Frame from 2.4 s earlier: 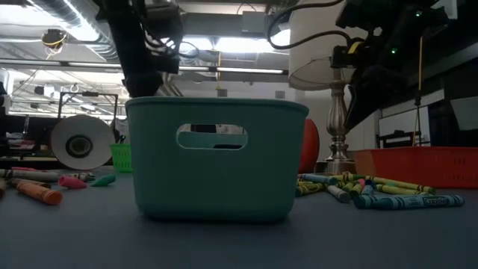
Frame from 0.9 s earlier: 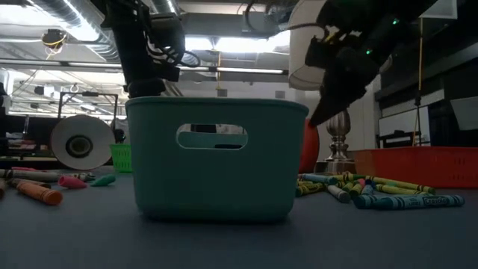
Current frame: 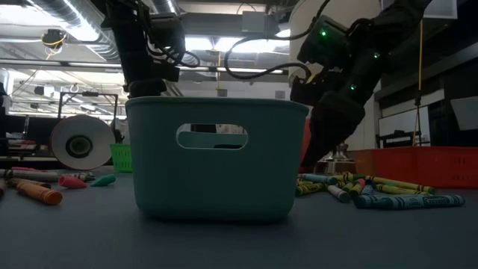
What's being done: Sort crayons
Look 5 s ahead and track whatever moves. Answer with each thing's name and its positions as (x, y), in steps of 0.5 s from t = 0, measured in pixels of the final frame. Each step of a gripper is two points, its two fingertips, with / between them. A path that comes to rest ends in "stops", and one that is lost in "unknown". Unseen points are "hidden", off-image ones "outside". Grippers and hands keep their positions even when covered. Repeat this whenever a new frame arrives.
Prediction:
gray crayon: hidden hidden hidden hidden (300, 153) (333, 124) (376, 122) (393, 135) (395, 137) (395, 137) hidden
robot's left gripper: (150, 123)/(152, 125) (150, 123)/(152, 125) (150, 123)/(152, 125) (150, 123)/(152, 125) (150, 123)/(152, 125) (151, 123)/(152, 124) (151, 123)/(153, 124) (156, 123)/(158, 124) (159, 119)/(159, 116) (112, 106)/(114, 100) (80, 104)/(87, 100)
robot's right gripper: (300, 166)/(300, 166) (302, 175)/(302, 174) (303, 184)/(303, 183) (303, 184)/(303, 184) (293, 149)/(293, 150) (325, 122)/(324, 122) (373, 123)/(373, 123) (387, 139)/(387, 139) stops

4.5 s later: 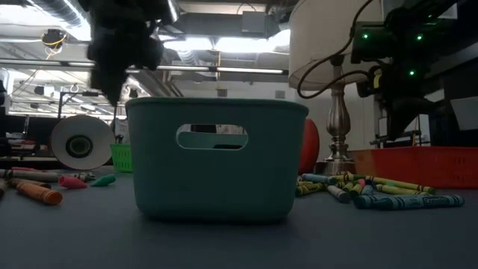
robot's left gripper: (112, 106)/(114, 100) (80, 104)/(87, 100) (82, 91)/(79, 85) (60, 113)/(43, 111) (51, 162)/(31, 165) (50, 176)/(29, 179) (52, 165)/(30, 167) (46, 167)/(23, 169) (35, 186)/(12, 190) (37, 190)/(13, 194) (27, 192)/(26, 193)

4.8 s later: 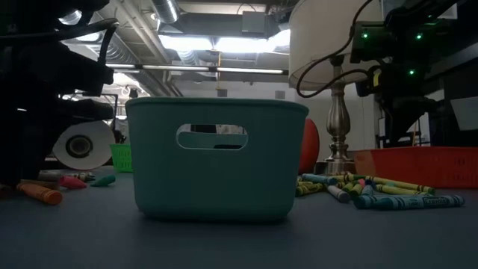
brown crayon: (32, 185) (41, 181) (67, 159) (152, 107) hidden hidden hidden hidden hidden hidden hidden
robot's left gripper: (31, 192)/(18, 194) (27, 189)/(26, 189) (57, 161)/(57, 161) (155, 102)/(155, 102) (210, 101)/(211, 100) (212, 120)/(212, 120) (212, 122)/(218, 119) (236, 109)/(242, 104) (249, 99)/(253, 95) (253, 91)/(256, 86) (253, 79)/(254, 72)
robot's right gripper: (389, 142)/(386, 138) (389, 142)/(386, 138) (379, 140)/(377, 136) (377, 141)/(375, 139) (369, 139)/(367, 137) (370, 139)/(368, 137) (356, 134)/(355, 134) (331, 116)/(329, 118) (315, 102)/(314, 106) (350, 90)/(337, 99) (453, 166)/(418, 167)

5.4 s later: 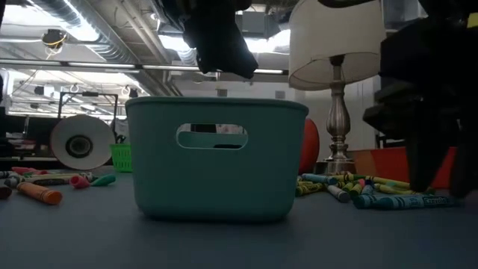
teal crayon: (418, 202) (423, 203) (420, 203) (422, 203) (423, 202) (422, 202) (421, 202) (417, 201) (415, 201) (424, 205) (460, 227)
robot's left gripper: (252, 76)/(253, 69) (252, 77)/(254, 69) (252, 77)/(254, 69) (252, 77)/(253, 70) (252, 77)/(253, 70) (252, 77)/(253, 70) (252, 77)/(253, 70) (252, 77)/(253, 70) (252, 77)/(253, 70) (254, 68)/(255, 61) (257, 43)/(258, 34)
robot's right gripper: (452, 201)/(416, 197) (452, 194)/(414, 191) (456, 186)/(415, 185) (469, 195)/(425, 193) outside/(439, 201) outside/(439, 206) (463, 209)/(430, 203) (451, 207)/(437, 204) (444, 205)/(443, 205) (449, 189)/(448, 189) outside

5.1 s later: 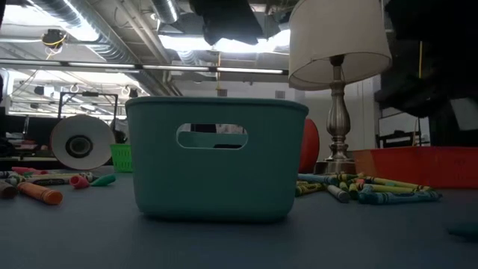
teal crayon: (469, 232) hidden (472, 235) (459, 220) (459, 220) (461, 222) (461, 223) (463, 225) (458, 201) (422, 129) hidden
robot's left gripper: (256, 44)/(257, 35) (256, 37)/(256, 27) (256, 29)/(257, 18) (256, 29)/(257, 18) (256, 29)/(257, 18) (256, 30)/(257, 19) (255, 28)/(255, 17) (208, 2)/outside outside (134, 23)/(128, 15) (105, 90)/(103, 86)
robot's right gripper: outside outside outside outside outside/(452, 206) outside outside outside outside/(477, 216) (425, 134)/(420, 133) (393, 72)/(391, 72)

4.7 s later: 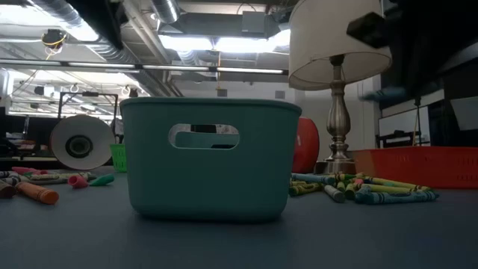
pale gray crayon: (64, 177) (64, 177) (64, 177) (64, 177) (64, 177) (64, 177) (65, 177) (72, 174) (96, 164) hidden hidden
robot's left gripper: (122, 53)/(117, 47) (106, 101)/(104, 98) (114, 99)/(113, 94) (104, 98)/(106, 92) (75, 131)/(75, 128) (73, 168)/(74, 171) (71, 182)/(71, 186) (80, 183)/(80, 183) (113, 152)/(113, 152) (162, 109)/(162, 109) (165, 116)/(165, 116)
robot's right gripper: (402, 95)/(399, 95) (396, 81)/(395, 81) (400, 122)/(400, 122) (395, 130)/(394, 129) (396, 131)/(393, 128) (392, 130)/(390, 127) (391, 130)/(389, 127) (389, 129)/(387, 126) (387, 129)/(385, 126) (383, 128)/(381, 126) (383, 129)/(381, 128)

